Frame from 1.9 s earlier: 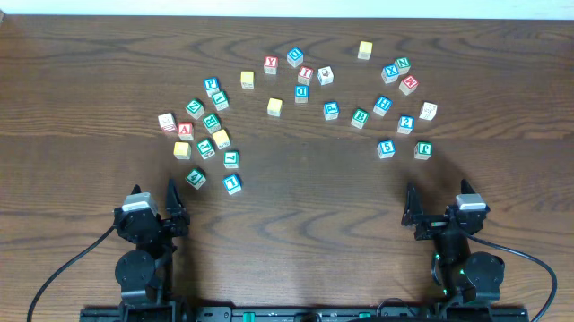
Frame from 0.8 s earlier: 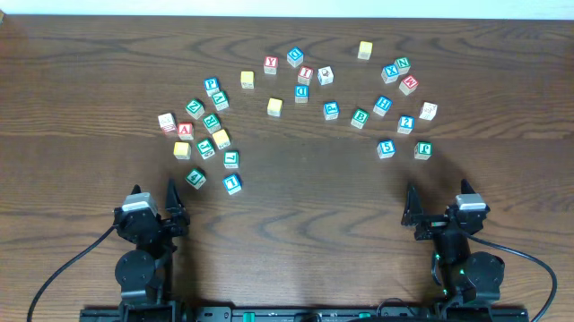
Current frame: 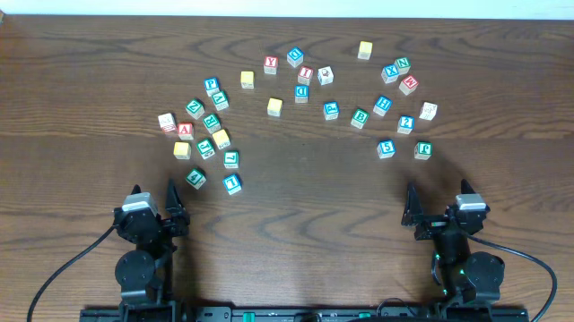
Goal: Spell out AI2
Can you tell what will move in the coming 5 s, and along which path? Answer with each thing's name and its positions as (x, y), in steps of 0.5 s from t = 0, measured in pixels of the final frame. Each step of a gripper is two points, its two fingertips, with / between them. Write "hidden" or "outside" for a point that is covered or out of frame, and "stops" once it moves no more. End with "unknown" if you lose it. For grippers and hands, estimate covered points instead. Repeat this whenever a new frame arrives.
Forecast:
robot's left gripper: (141, 186)/(171, 181) (141, 186)/(171, 181) (141, 186)/(171, 181) (141, 186)/(171, 181) (141, 186)/(171, 181) (141, 187)/(171, 181) (139, 184)/(170, 179) (129, 159)/(161, 154) (134, 125)/(167, 120) (155, 116)/(184, 111) (165, 122)/(191, 117)

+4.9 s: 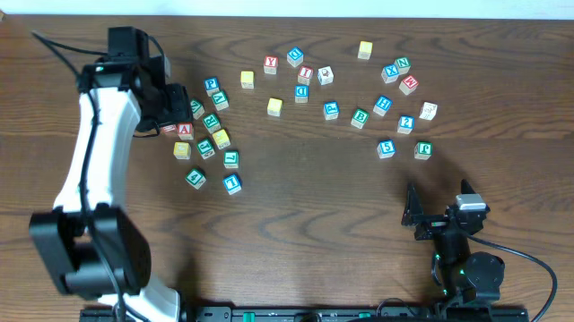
robot's left gripper: (165, 118)/(191, 113) (168, 126)/(192, 121) (172, 126)/(194, 122) (174, 128)/(195, 124) (175, 128)/(194, 124) (178, 132)/(197, 129) (181, 134)/(196, 131) (183, 133)/(193, 131) (172, 113)/(183, 111) (214, 123)/(226, 122) (266, 149)/(277, 148)

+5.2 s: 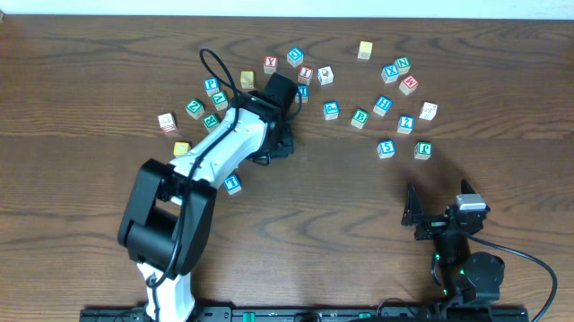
robot's left gripper: (270, 150)/(281, 149) (274, 146)/(284, 145) (273, 145)/(284, 145) (278, 149)/(288, 149) (275, 148)/(292, 149) (270, 148)/(296, 148) (254, 114)/(283, 113) (238, 121)/(270, 120) (218, 122)/(249, 119) (213, 121)/(244, 117) (211, 121)/(243, 117)
robot's right gripper: (411, 184)/(459, 181) (411, 184)/(459, 181) (411, 184)/(459, 181) (411, 184)/(459, 181) (411, 184)/(459, 181) (411, 184)/(459, 181) (411, 184)/(459, 181) (411, 184)/(459, 181) (411, 184)/(459, 181) (411, 184)/(459, 181) (399, 187)/(446, 176)

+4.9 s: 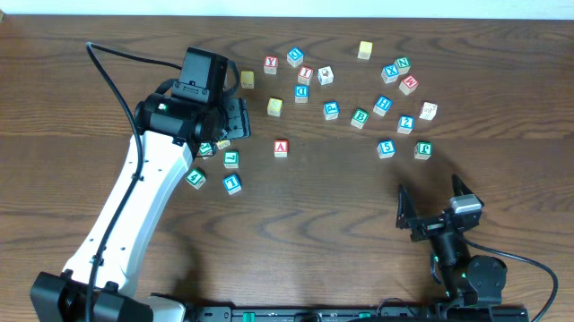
robot's left gripper: (212, 121)/(244, 117) (210, 119)/(242, 116) (210, 120)/(242, 116) (213, 109)/(248, 105) (245, 80)/(280, 80) (274, 68)/(306, 75) (291, 74)/(319, 85) (292, 66)/(318, 76) stops
robot's right gripper: (401, 185)/(449, 176) (402, 182)/(452, 169) (396, 165)/(443, 151) (397, 145)/(441, 136) (397, 143)/(440, 134) (394, 144)/(435, 135) (393, 148)/(434, 140) stops

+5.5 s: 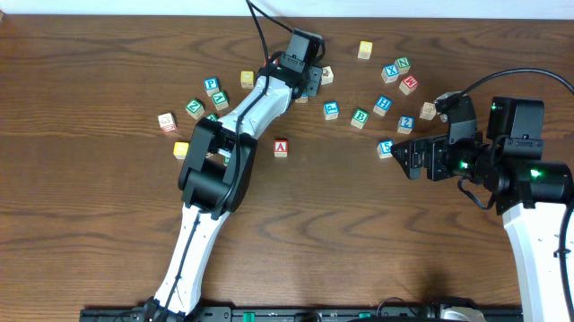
robot's left gripper: (298, 69)/(313, 73) (300, 70)/(311, 74) (299, 55)/(311, 59) (296, 47)/(313, 52) (295, 61)/(312, 67) (295, 67)/(311, 72) (295, 72)/(311, 77) (298, 72)/(309, 75) (298, 58)/(308, 61) (282, 70)/(293, 71) (281, 116)/(293, 116)

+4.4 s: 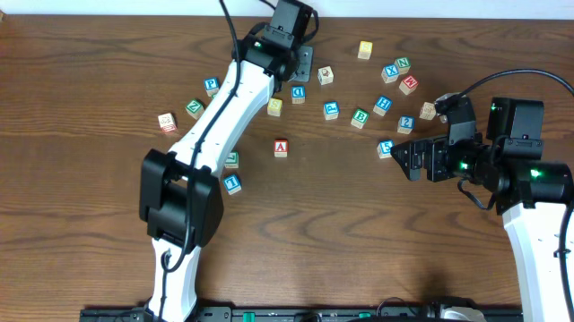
robot's left gripper: (287, 58)/(298, 60) (276, 109)/(288, 109) (286, 140)/(297, 139) (298, 147)/(308, 147) (300, 144)/(311, 144) (297, 146)/(308, 146) (294, 148)/(312, 148) (295, 148)/(312, 148) (298, 137)/(316, 138) (295, 123)/(314, 125) (235, 108)/(259, 108)

